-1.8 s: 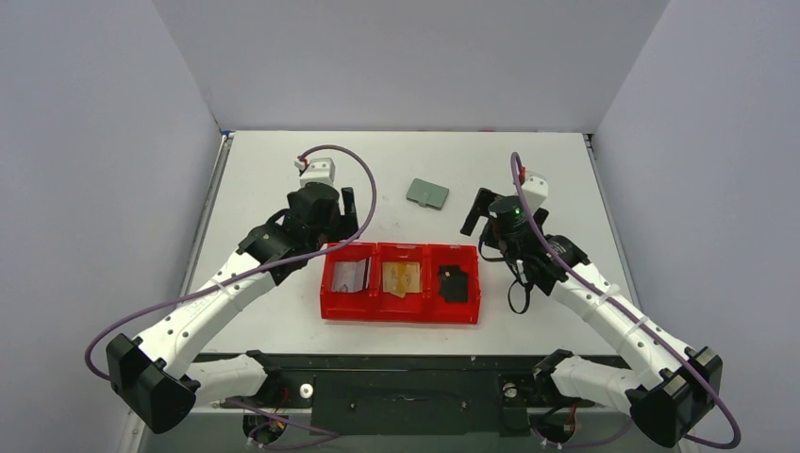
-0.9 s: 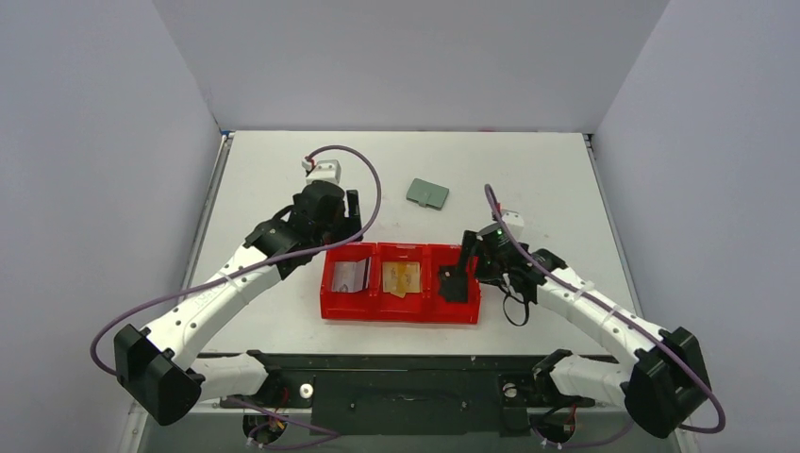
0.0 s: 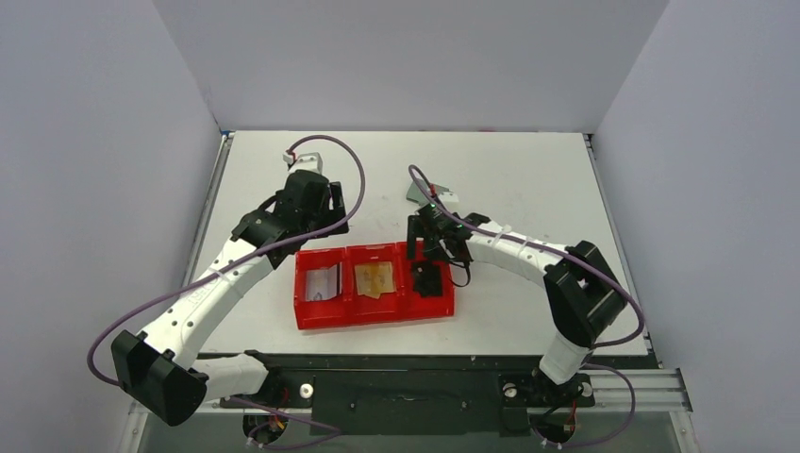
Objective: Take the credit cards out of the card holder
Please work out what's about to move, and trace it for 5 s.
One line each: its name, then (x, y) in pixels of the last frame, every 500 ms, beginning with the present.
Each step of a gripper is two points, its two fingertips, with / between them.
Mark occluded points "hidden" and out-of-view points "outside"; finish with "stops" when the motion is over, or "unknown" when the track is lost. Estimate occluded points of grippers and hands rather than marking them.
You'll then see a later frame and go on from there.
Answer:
red three-compartment bin: (374, 285) (348, 292) (332, 295) (329, 295) (313, 267) (292, 256) (298, 248) stops
robot's left gripper: (312, 222)/(341, 218) (296, 222)/(323, 213) (311, 278)/(338, 270) (318, 279)/(342, 268) (299, 253)/(318, 237) (269, 242)/(285, 223) (292, 222)/(315, 209) (306, 218)/(330, 207) (311, 217)/(335, 206) (310, 223)/(334, 212) (310, 224)/(334, 213)
robot's right gripper: (411, 255)/(444, 257) (373, 265)/(406, 268) (382, 272)/(414, 276) (381, 266)/(413, 272) (391, 246)/(423, 253) (409, 244)/(441, 252) (424, 223)/(455, 233) (418, 195)/(445, 203) (423, 185)/(432, 187) (423, 190)/(431, 192) (424, 194)/(424, 194)

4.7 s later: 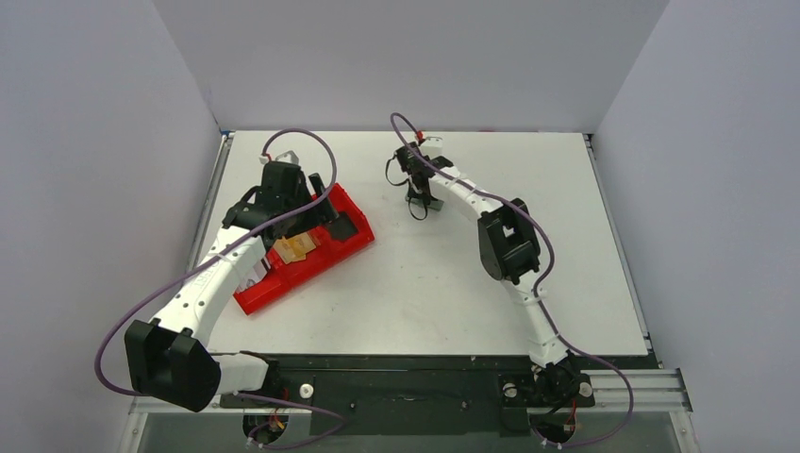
green card holder: (426, 196) (429, 204) (429, 236) (429, 269) (429, 283) stops
robot's left gripper: (310, 224)/(334, 213) (314, 226)/(338, 216) (339, 244)/(363, 238) (378, 263)/(403, 261) (397, 266)/(407, 266) (405, 272)/(412, 273) (402, 286)/(408, 286) (378, 270)/(389, 269) (375, 277)/(386, 276) (376, 278)/(386, 277) (382, 277)/(396, 275)
robot's right gripper: (421, 193)/(427, 194) (427, 203)/(427, 203) (428, 265)/(428, 265) (434, 274)/(452, 274) (453, 290)/(453, 290) (449, 283)/(449, 283) (449, 267)/(455, 269) (424, 268)/(442, 271) (434, 275)/(443, 276) (441, 270)/(441, 270) (443, 255)/(443, 255)

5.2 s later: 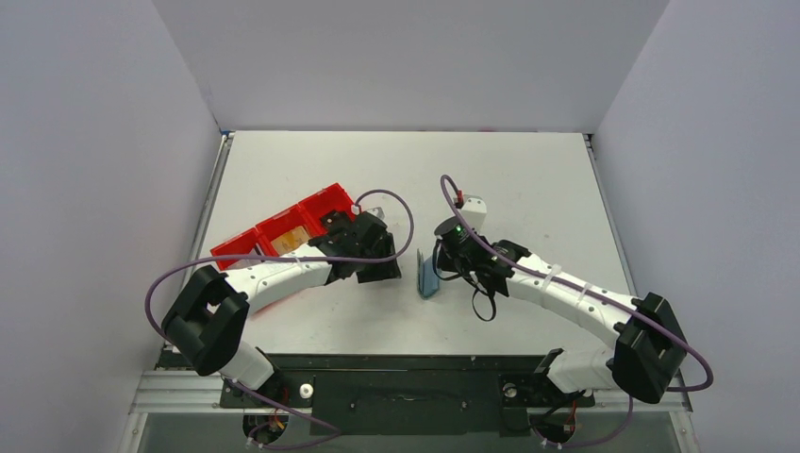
robot's left gripper: (385, 276)/(398, 274) (381, 280)/(395, 277) (382, 279)/(394, 277) (398, 272)/(409, 270) (410, 268)/(415, 268) (435, 273)/(440, 273) (451, 278)/(454, 277) (443, 276)/(446, 275) (437, 267)/(443, 266) (399, 258)/(405, 256) (399, 269)/(405, 268)
robot's right gripper: (441, 254)/(441, 254) (434, 248)/(434, 248) (471, 264)/(471, 264) (473, 277)/(473, 277) (474, 276)/(474, 276) (473, 254)/(485, 259) (480, 258)/(492, 263) (463, 262)/(471, 265) (457, 256)/(464, 258) (430, 254)/(436, 256) (428, 272)/(438, 275)

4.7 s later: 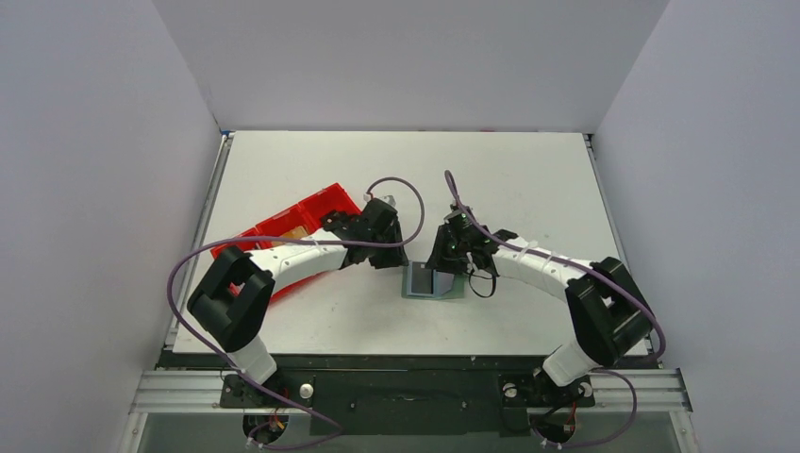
green card holder: (434, 280) (434, 280) (421, 286) (420, 293) (422, 293) (423, 293) (426, 292) stops
black credit card: (422, 279) (422, 279) (409, 288) (409, 290) (411, 290) (413, 290) (417, 289) stops
robot's left gripper: (400, 263)/(406, 262) (396, 273)/(402, 272) (387, 289)/(393, 288) (387, 290)/(392, 289) (395, 282)/(399, 282) (399, 289)/(400, 289) (403, 288)/(404, 288) stops
robot's right gripper: (428, 265)/(434, 267) (419, 268)/(432, 271) (403, 270)/(414, 274) (411, 280)/(422, 285) (420, 286)/(428, 289) (418, 286)/(424, 289) (420, 285)/(424, 287) (428, 283)/(433, 287) stops

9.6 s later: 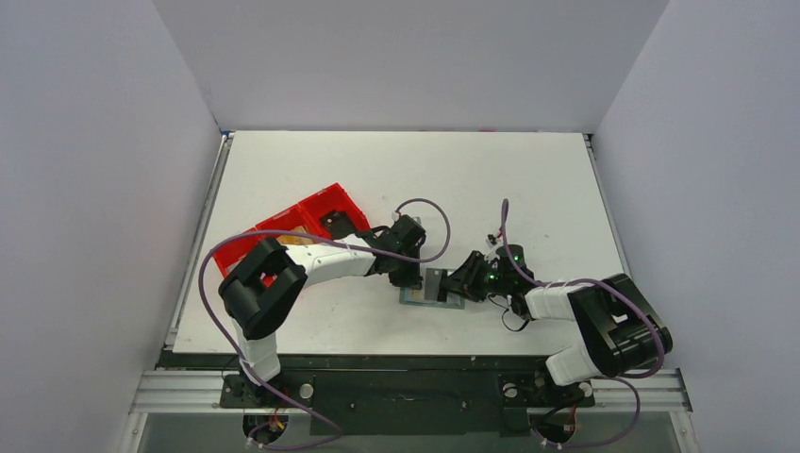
black credit card: (436, 285) (436, 285) (436, 285) (441, 286) (448, 288) (452, 283) (453, 272) (446, 257) (435, 249) (428, 246) (415, 240)
robot's left gripper: (420, 286)/(420, 286) (420, 285)/(420, 285) (421, 284)/(421, 284) (421, 284)/(421, 284) (420, 284)/(420, 284) (421, 283)/(421, 283) (419, 270)/(427, 270) (408, 248)/(422, 247) (413, 251)/(424, 248) (424, 246)/(428, 243) (424, 245)/(424, 245)
robot's right gripper: (442, 283)/(446, 287) (440, 285)/(440, 286) (443, 285)/(443, 285) (445, 287)/(445, 287) (454, 288)/(454, 288) (461, 288)/(461, 288) (460, 269)/(460, 269) (453, 258)/(453, 258) (445, 244)/(445, 244) (436, 246)/(436, 246) (433, 237)/(444, 247)

